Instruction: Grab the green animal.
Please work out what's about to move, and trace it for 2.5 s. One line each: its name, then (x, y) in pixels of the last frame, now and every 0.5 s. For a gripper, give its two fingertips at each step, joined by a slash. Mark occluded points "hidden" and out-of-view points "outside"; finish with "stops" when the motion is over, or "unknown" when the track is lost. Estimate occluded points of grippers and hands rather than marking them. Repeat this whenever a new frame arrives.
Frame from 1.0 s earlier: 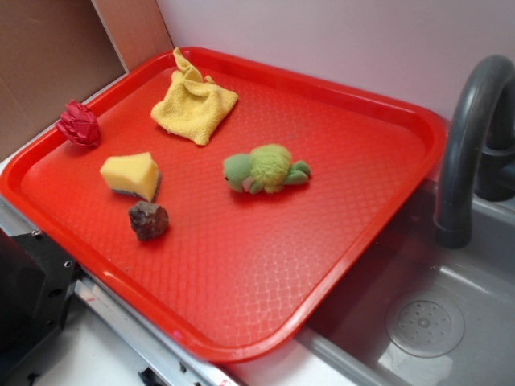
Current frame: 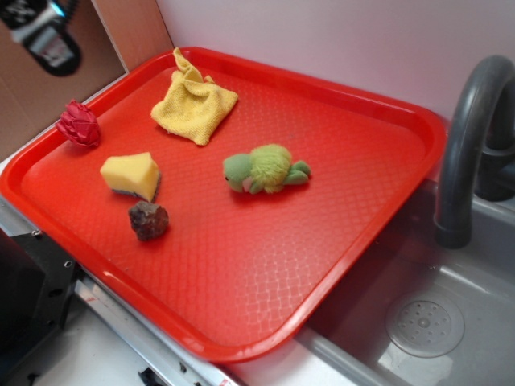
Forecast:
green plush turtle: (266, 170) (266, 170) (266, 170) (239, 134) (212, 99) (185, 63)
robot's right gripper: (66, 44)/(75, 74) (182, 90)/(188, 134) (236, 147)/(245, 193) (245, 180)/(256, 224) (243, 182)/(253, 211) (176, 102)/(203, 114)

